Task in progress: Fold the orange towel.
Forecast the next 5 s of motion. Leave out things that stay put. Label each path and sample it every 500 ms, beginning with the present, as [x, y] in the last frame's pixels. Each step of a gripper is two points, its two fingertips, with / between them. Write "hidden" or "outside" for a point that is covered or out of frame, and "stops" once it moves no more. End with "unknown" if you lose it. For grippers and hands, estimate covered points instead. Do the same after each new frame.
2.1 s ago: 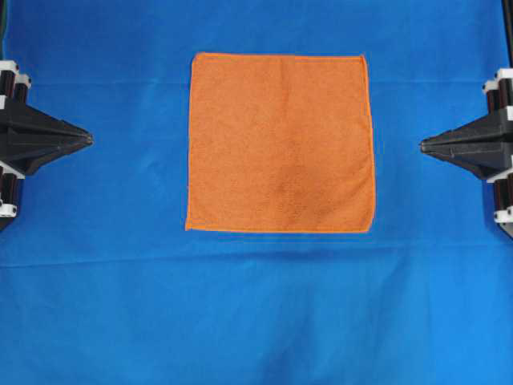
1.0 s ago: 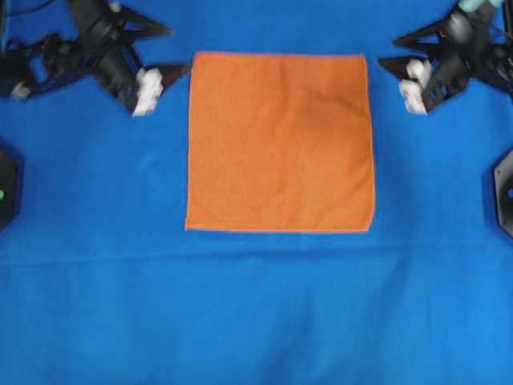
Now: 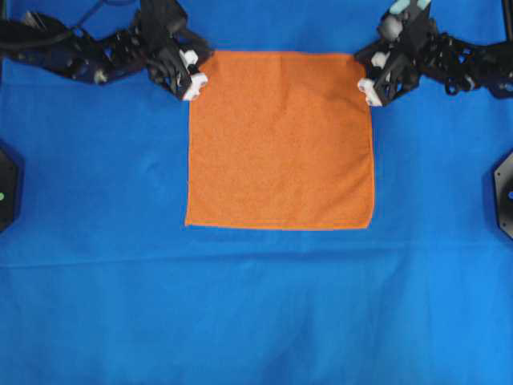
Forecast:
orange towel: [281, 140] [280, 141] [279, 142] [279, 148] [278, 172] [277, 181] stops
robot's left gripper: [208, 43]/[215, 52] [211, 49]/[213, 52] [209, 32]/[211, 34] [205, 69]/[207, 72] [199, 162]/[199, 165] [196, 206]/[196, 209] [204, 207]/[204, 213] [200, 170]/[202, 209] [201, 136]/[205, 174] [204, 127]/[209, 163] [204, 136]/[205, 149]
robot's right gripper: [357, 61]/[366, 51] [356, 59]/[365, 49] [363, 48]/[372, 38] [359, 82]/[367, 70] [367, 159]/[371, 145] [366, 203]/[369, 189] [361, 203]/[364, 189] [356, 214]/[362, 171] [355, 170]/[368, 129] [353, 164]/[367, 125] [359, 157]/[366, 135]

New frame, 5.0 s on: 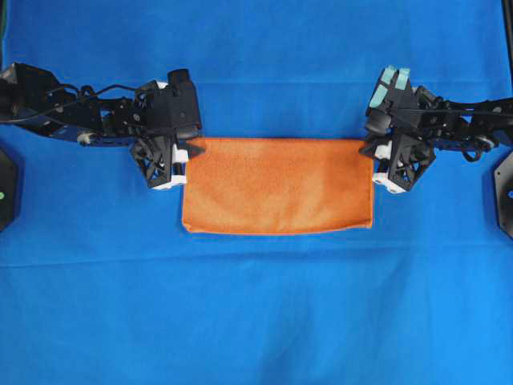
orange towel: [277, 185] [276, 173] [281, 157] [290, 143] [305, 149] [312, 132] [316, 133] [339, 138] [319, 145] [302, 151] [297, 156]
robot's left gripper: [204, 136]/[206, 151] [202, 128]/[202, 131] [201, 120]/[202, 124] [201, 119]/[201, 123] [237, 180]/[237, 184] [302, 221]/[301, 225] [333, 225]/[333, 229] [379, 232]/[379, 237] [319, 232]/[319, 236] [276, 232]/[276, 236] [278, 235]/[276, 261]
robot's right gripper: [358, 158]/[366, 134] [359, 150]/[363, 136] [374, 138]/[378, 123] [383, 136]/[387, 120] [369, 92]/[375, 77] [323, 38]/[331, 22] [304, 28]/[311, 12] [333, 38]/[341, 23] [303, 49]/[309, 34] [276, 51]/[282, 35] [271, 62]/[285, 19]

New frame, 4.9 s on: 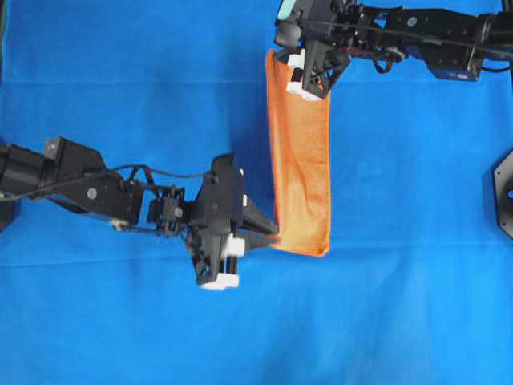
orange towel: [300, 155] [287, 161] [283, 164] [283, 164] [283, 164] [283, 164] [283, 164] [285, 160] [284, 158] [284, 141] [284, 133]
robot's left gripper: [279, 237]/[279, 247] [257, 222]/[253, 272] [219, 190]/[215, 244] [158, 98]/[164, 149] [161, 96]/[169, 145] [226, 59]/[243, 100] [240, 59]/[260, 92] [244, 61]/[256, 81] [251, 71]/[253, 74] [259, 51]/[261, 55] [256, 37]/[258, 40]
robot's right gripper: [271, 60]/[283, 24] [272, 63]/[287, 16] [306, 91]/[320, 43] [354, 128]/[367, 77] [354, 126]/[367, 76] [326, 85]/[347, 44] [313, 89]/[335, 53] [315, 91]/[328, 70] [317, 89]/[324, 77] [319, 75]/[327, 63] [325, 53]/[333, 42]

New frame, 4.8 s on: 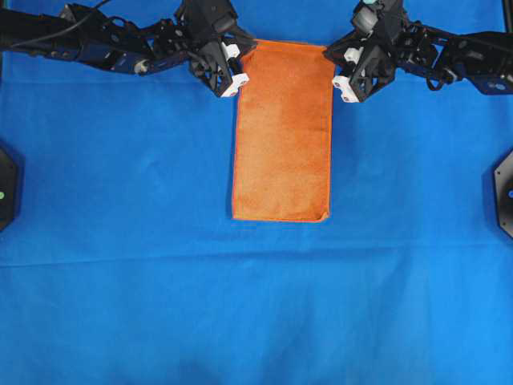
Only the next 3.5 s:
orange towel: [284, 131] [284, 135] [283, 142] [282, 157] [281, 170] stops
robot's left gripper: [256, 39]/[258, 43] [256, 28]/[258, 32] [253, 87]/[254, 91] [245, 165]/[245, 170] [243, 186]/[242, 190] [244, 187]/[244, 197] [239, 161]/[236, 209] [192, 141]/[189, 194]
robot's right gripper: [325, 56]/[333, 44] [324, 51]/[333, 38] [330, 104]/[337, 89] [328, 167]/[332, 151] [323, 184]/[327, 169] [318, 203]/[326, 170] [319, 208]/[327, 163] [364, 192]/[367, 139]

